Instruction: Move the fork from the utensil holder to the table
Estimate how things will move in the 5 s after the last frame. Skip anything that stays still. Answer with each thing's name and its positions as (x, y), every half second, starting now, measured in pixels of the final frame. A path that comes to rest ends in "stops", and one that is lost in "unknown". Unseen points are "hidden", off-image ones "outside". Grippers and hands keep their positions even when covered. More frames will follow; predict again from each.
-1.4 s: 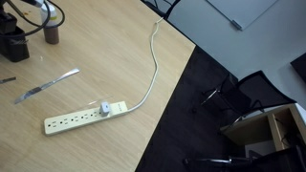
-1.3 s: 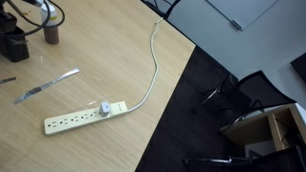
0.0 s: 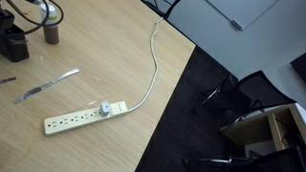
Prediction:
black utensil holder: (11, 39) (11, 39) (11, 39) (11, 39) (11, 39) (10, 39) (8, 40) (6, 41) (6, 41) (6, 38) (4, 26)

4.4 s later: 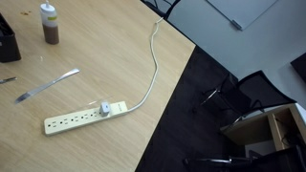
black utensil holder: (6, 41) (4, 28) (3, 21) stops

